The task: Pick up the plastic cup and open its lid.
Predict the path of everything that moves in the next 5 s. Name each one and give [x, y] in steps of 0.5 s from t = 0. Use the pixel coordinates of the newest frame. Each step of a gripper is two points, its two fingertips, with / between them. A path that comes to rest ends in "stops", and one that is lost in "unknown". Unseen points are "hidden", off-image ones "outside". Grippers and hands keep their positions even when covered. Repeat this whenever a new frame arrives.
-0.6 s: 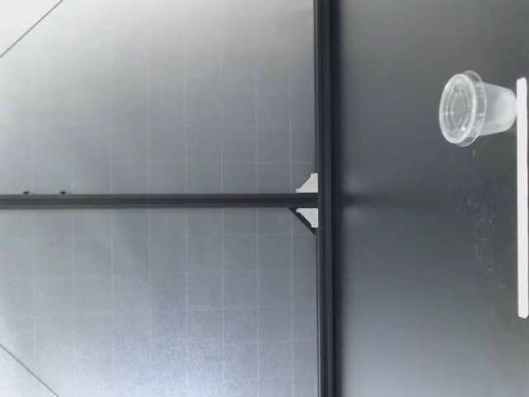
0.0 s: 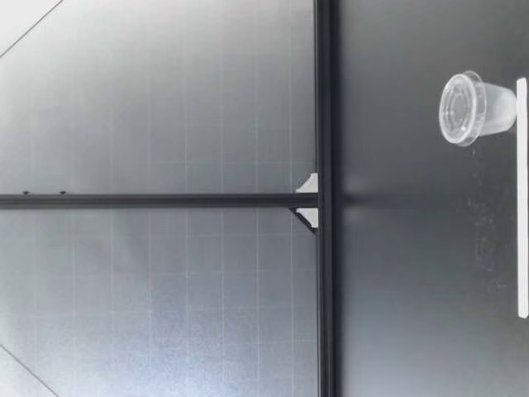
translucent plastic cup: [483, 109] [483, 109] [483, 109] [483, 109] [483, 109] [474, 114] [482, 108] [481, 117] [441, 128] [267, 198] [222, 204]
clear plastic lid: [462, 108] [462, 108] [462, 108] [462, 108] [462, 108] [460, 108] [477, 92] [476, 103] [433, 114] [246, 191] [198, 198]
robot's left gripper: outside [275, 294]/[275, 294] [397, 227]/[405, 228] [427, 177]/[483, 175] [450, 151]/[510, 145] [455, 143]/[515, 135] [447, 133]/[506, 123] [456, 130]/[504, 122] [461, 137]/[490, 133] [252, 217]/[253, 222] [226, 214]/[221, 221]
robot's right gripper: outside outside [230, 59]/[230, 59] [323, 91]/[323, 91] [388, 100]/[388, 100] [428, 80]/[428, 80] [446, 75]/[446, 75] [447, 87]/[447, 87] [334, 89]/[334, 89] [68, 43]/[67, 45] [234, 96]/[158, 122]

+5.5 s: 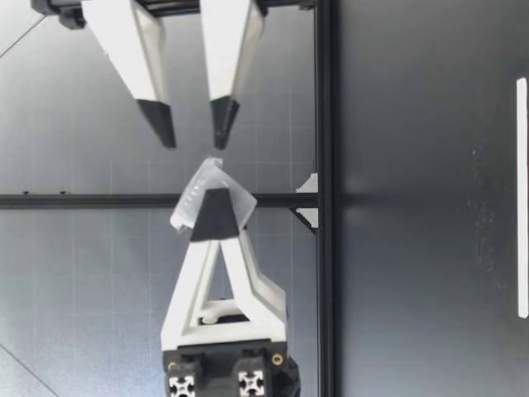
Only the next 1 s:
translucent plastic cup: [220, 200] [215, 196] [246, 197]
clear plastic lid: [196, 193] [191, 189] [203, 256]
robot's left gripper: [225, 211]/[220, 218] [221, 208]/[215, 215] [257, 206]/[255, 213]
robot's right gripper: [206, 126]/[123, 129] [220, 141]/[138, 145] [72, 89]/outside

